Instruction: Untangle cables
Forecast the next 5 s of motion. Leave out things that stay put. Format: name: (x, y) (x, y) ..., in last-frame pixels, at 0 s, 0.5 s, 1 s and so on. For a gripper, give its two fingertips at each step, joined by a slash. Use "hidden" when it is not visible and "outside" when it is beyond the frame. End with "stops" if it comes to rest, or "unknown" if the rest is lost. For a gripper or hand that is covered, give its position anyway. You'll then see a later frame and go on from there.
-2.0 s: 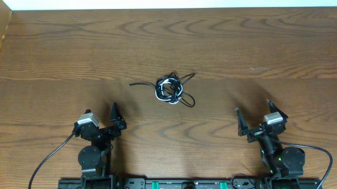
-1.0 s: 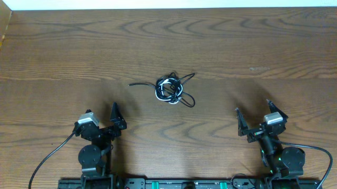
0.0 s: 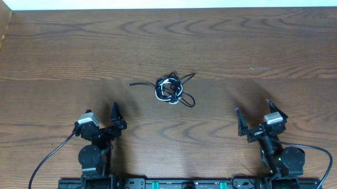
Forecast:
black cable: (171, 88) (171, 88) (171, 88) (171, 88) (171, 88) (171, 88) (171, 88) (171, 88) (171, 89) (177, 74) (192, 37)
white cable: (168, 91) (168, 91) (168, 91) (168, 91) (168, 91) (168, 91) (168, 91) (168, 91) (169, 91) (175, 74) (191, 32)
robot's left gripper: (91, 110)/(115, 104) (91, 110)/(115, 104) (91, 110)/(115, 104) (89, 111)/(114, 104) (84, 104)/(111, 97) (83, 79)/(112, 71) (118, 66)/(140, 62) (167, 70)/(177, 69) (181, 79)/(194, 80) (183, 78)/(184, 78) (180, 36)/(181, 36)
robot's right gripper: (238, 111)/(266, 102) (238, 111)/(267, 102) (239, 110)/(267, 102) (240, 109)/(269, 101) (237, 106)/(266, 94) (232, 85)/(257, 74) (224, 67)/(245, 59) (223, 68)/(244, 63) (223, 69)/(244, 65) (223, 69)/(244, 65) (211, 66)/(231, 61)

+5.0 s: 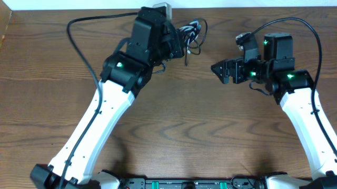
black cable: (192, 37) (163, 82) (189, 58) (178, 63) (168, 69) (178, 66) (185, 64) (186, 68) (185, 79) (183, 91) (174, 88)
white cable: (191, 32) (165, 79) (190, 55) (180, 61) (170, 66) (181, 64) (189, 64) (193, 69) (189, 79) (183, 89) (175, 89)
robot's left gripper: (180, 36)/(181, 36) (180, 38)/(181, 38) (180, 39)/(181, 39) (180, 40)/(181, 40) (180, 40)/(181, 40) (180, 41)/(181, 40) (170, 38)/(171, 38) (148, 46)/(148, 46) (149, 62)/(151, 61) (151, 69)/(163, 67) (157, 76)/(175, 75)
robot's right gripper: (211, 66)/(231, 61) (202, 64)/(219, 59) (197, 62)/(212, 59) (184, 65)/(197, 64) (183, 63)/(193, 65) (184, 63)/(189, 64) (198, 72)/(198, 72) (209, 76)/(209, 76) (209, 81)/(209, 81) (200, 86)/(205, 86) (198, 82)/(209, 83)

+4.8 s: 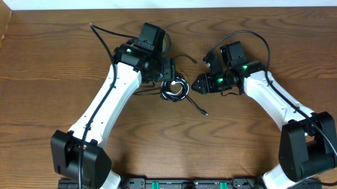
black cable: (174, 88) (174, 88) (174, 88) (176, 88) (172, 89) (169, 89) (169, 90) (169, 90) (167, 90) (168, 90) (177, 88)
white cable: (175, 89) (175, 89) (175, 89) hidden hidden (170, 88) (171, 88) (173, 88) (170, 87) (170, 86) (179, 83)
robot's left gripper: (157, 75)/(174, 73) (165, 83)/(180, 83) (176, 100)/(184, 103) (177, 94)/(184, 97) (181, 96)/(182, 96) (181, 81)/(182, 81) (178, 75)/(179, 75) (162, 70)/(162, 70) (159, 69)/(160, 69) (159, 70)/(160, 70) (167, 74)/(175, 74)
robot's right gripper: (192, 87)/(202, 86) (216, 74)/(228, 77) (219, 74)/(231, 78) (218, 74)/(232, 78) (218, 74)/(232, 79) (208, 75)/(221, 77) (200, 75)/(210, 76) (180, 95)/(187, 96) (179, 97)/(181, 97) (178, 93)/(178, 93) (185, 77)/(185, 77)

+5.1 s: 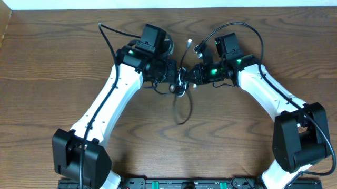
black cable: (180, 87) (183, 89) (187, 91) (199, 94) (200, 95) (200, 95) (200, 95) (203, 94) (207, 95) (206, 89) (202, 81)
white cable: (182, 82) (186, 82) (192, 84) (202, 93) (203, 92) (203, 92) (203, 92) (206, 92) (211, 93) (209, 85) (205, 73)
robot's left gripper: (170, 75)/(178, 76) (175, 83)/(184, 83) (181, 83)/(189, 83) (173, 80)/(181, 80) (180, 81)/(188, 81) (186, 78)/(195, 77) (191, 91)/(201, 91) (193, 94)/(201, 93) (200, 92)/(202, 92) (199, 89)/(199, 89) (202, 72)/(202, 72)
robot's right gripper: (184, 78)/(184, 78) (185, 76)/(185, 76) (188, 74)/(188, 74) (189, 74)/(189, 74) (207, 79)/(211, 80) (211, 80)/(218, 81) (215, 78)/(224, 80) (215, 78)/(224, 80) (215, 78)/(224, 80) (213, 79)/(223, 81) (211, 80)/(220, 81)

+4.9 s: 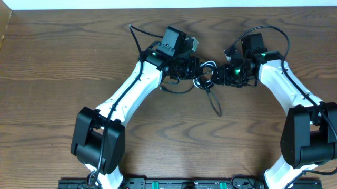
black cable: (202, 82) (203, 76) (206, 78) (207, 82) (202, 79) (201, 76) (201, 77) (198, 77) (199, 70) (200, 57) (204, 70)
white cable: (204, 74) (207, 70) (208, 73) (209, 77) (205, 74) (205, 69) (203, 69) (199, 69) (199, 61) (202, 48) (206, 63)
robot's left gripper: (201, 72)/(202, 72) (203, 65)/(203, 65) (206, 67)/(207, 67) (207, 68)/(208, 68) (208, 64)/(209, 64) (210, 62)/(210, 62) (206, 58)/(206, 58) (207, 59)/(208, 59) (211, 54)/(211, 53) (204, 30)/(204, 30) (170, 10)/(170, 10)
robot's right gripper: (211, 80)/(221, 81) (214, 74)/(222, 76) (219, 64)/(227, 63) (214, 71)/(223, 69) (215, 74)/(222, 71) (215, 67)/(215, 67) (220, 61)/(227, 60) (209, 67)/(216, 63) (202, 58)/(203, 57) (209, 52)/(209, 52) (217, 70)/(217, 70)

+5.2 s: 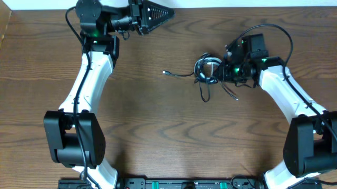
black cable: (206, 75) (201, 77) (202, 77) (202, 77) (202, 77) (201, 78) (202, 83) (200, 79) (191, 79) (193, 83) (197, 82)
white cable: (208, 69) (202, 74) (204, 75) (204, 75) (204, 75) (203, 76) (198, 83) (196, 81) (184, 82) (186, 85) (189, 85)
robot's left gripper: (172, 14)/(172, 14) (168, 46)/(168, 45) (180, 68)/(189, 67) (194, 80)/(206, 81) (202, 82)/(215, 84) (201, 74)/(202, 74) (204, 48)/(205, 48) (203, 33)/(204, 33) (203, 35)/(204, 35) stops
robot's right gripper: (212, 75)/(217, 76) (210, 77)/(218, 78) (239, 60)/(251, 64) (239, 61)/(252, 65) (238, 62)/(251, 66) (234, 63)/(248, 67) (222, 60)/(235, 62) (208, 66)/(220, 66) (197, 60)/(208, 58) (196, 62)/(207, 59) (191, 62)/(200, 55)

